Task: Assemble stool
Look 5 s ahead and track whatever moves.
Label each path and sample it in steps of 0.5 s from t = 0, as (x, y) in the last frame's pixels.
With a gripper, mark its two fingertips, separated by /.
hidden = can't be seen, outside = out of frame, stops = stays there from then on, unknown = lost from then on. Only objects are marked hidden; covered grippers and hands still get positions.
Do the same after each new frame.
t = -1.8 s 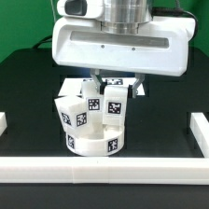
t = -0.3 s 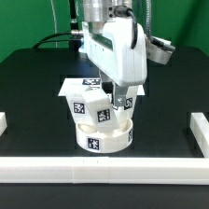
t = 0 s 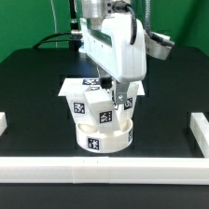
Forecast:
gripper: (107, 90)/(119, 101) (103, 83)/(117, 94) (98, 83)/(125, 92) (94, 83)/(130, 89) (87, 77)/(127, 78) (85, 79)/(125, 76) (86, 81)/(119, 72) (83, 83)/(104, 71) (85, 85)/(95, 71) (89, 91)/(94, 75) (95, 97)/(98, 81)

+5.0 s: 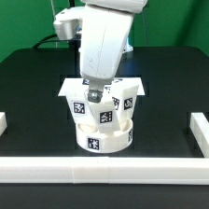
round white stool seat: (104, 135) (104, 135) (104, 135) (106, 137) (111, 140) (113, 144) (107, 147) (102, 150) (98, 151) (94, 151) (95, 149)
white tagged stool leg: (103, 113) (103, 113) (103, 113) (101, 114) (99, 115) (98, 117) (93, 118) (87, 118) (81, 118) (75, 117) (75, 117)
white tagged stool leg: (81, 106) (81, 106) (81, 106) (85, 106) (94, 106) (103, 108) (102, 111) (101, 113) (97, 113) (95, 113) (98, 112)
white tagged stool leg: (123, 104) (123, 104) (123, 104) (127, 106) (134, 112) (138, 120) (132, 125) (125, 129) (120, 129) (115, 130) (114, 129)
gripper: (95, 97)/(98, 81) (95, 101)/(94, 83) (98, 110)/(97, 91) (96, 105)/(96, 94) (90, 103)/(96, 95) (87, 101)/(101, 96) (81, 99)/(101, 99) (77, 97)/(99, 100) (76, 98)/(98, 101) (66, 96)/(88, 98) (65, 96)/(87, 99)

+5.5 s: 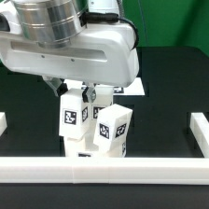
round white stool seat: (95, 148) (93, 147) (89, 146) (86, 145) (86, 148) (86, 150) stops
white tagged stool leg: (75, 116) (74, 116) (72, 116) (71, 116) (71, 118) (74, 119) (77, 119) (77, 119) (77, 120) (77, 121) (79, 120)
white tagged stool leg: (100, 110) (99, 110) (98, 110) (98, 109) (96, 111) (94, 113) stops
white tagged stool leg: (112, 129) (109, 129) (103, 129) (97, 129) (99, 131) (101, 132) (101, 132) (101, 132) (101, 133) (101, 133) (103, 133)
gripper: (66, 96)/(85, 99) (66, 95)/(85, 99) (69, 93)/(83, 101) (72, 92)/(81, 103) (71, 88)/(81, 108) (69, 78)/(83, 100) (68, 78)/(81, 99) (71, 85)/(87, 108) (71, 85)/(88, 108) (69, 85)/(86, 108) (65, 87)/(81, 110)

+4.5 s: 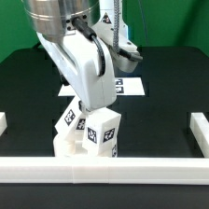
round white stool seat: (86, 150) (87, 150) (88, 149) (89, 145) (91, 144) (91, 144) (92, 146) stops
white tagged stool leg: (77, 121) (79, 120) (81, 119) (83, 118) (85, 117) (85, 117) (84, 119) stops
white tagged stool leg: (93, 113) (95, 113) (98, 112) (104, 110) (108, 110) (108, 110) (105, 110) stops
white tagged stool leg: (101, 133) (103, 133) (103, 133) (98, 130) (97, 129) (98, 130) (103, 131) stops
gripper: (69, 85)/(86, 108) (65, 87)/(81, 110) (66, 94)/(81, 118) (70, 103)/(76, 112) (72, 109)/(72, 109) (75, 102)/(77, 106) (70, 90)/(85, 110) (70, 90)/(77, 114) (70, 93)/(76, 116) (73, 99)/(78, 122) (77, 104)/(83, 127)

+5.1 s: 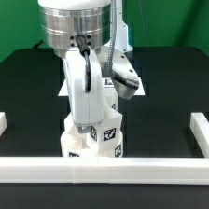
round white stool seat: (92, 147) (93, 146) (92, 148) (90, 151) (90, 152) (89, 152) (89, 152) (92, 151) (98, 150) stops
white tagged stool leg: (84, 119) (84, 119) (84, 120) (83, 123) (83, 121) (83, 114) (84, 110) (91, 110) (98, 108) (79, 98) (76, 98)
white tagged stool leg: (104, 110) (104, 110) (101, 110) (93, 113) (91, 113) (89, 113) (89, 113) (90, 113) (92, 114) stops
white tagged stool leg: (104, 132) (106, 131) (107, 131) (109, 132) (110, 131) (111, 130) (111, 130) (116, 129) (123, 127) stops
gripper: (78, 105)/(84, 128) (79, 114)/(82, 128) (78, 116)/(82, 128) (75, 120)/(79, 129) (76, 120)/(80, 128) (75, 111)/(79, 118) (76, 108)/(81, 115) (86, 103)/(92, 108) (87, 107)/(96, 112) (69, 94)/(78, 98) (64, 95)/(75, 100)

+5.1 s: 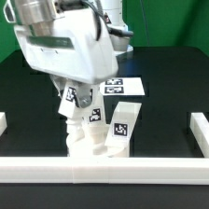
white tagged stool leg: (79, 101) (81, 103) (75, 100) (75, 105) (75, 111) (76, 116) (78, 120) (81, 120) (81, 125) (81, 129) (80, 130)
gripper: (69, 99)/(81, 104) (71, 102)/(83, 107) (68, 98)/(81, 102) (66, 107)/(80, 111) (66, 110)/(80, 114) (65, 117)/(80, 121) (67, 117)/(82, 122) (72, 118)/(88, 122) (72, 120)/(88, 125) (72, 126)/(87, 130) (70, 126)/(86, 131)

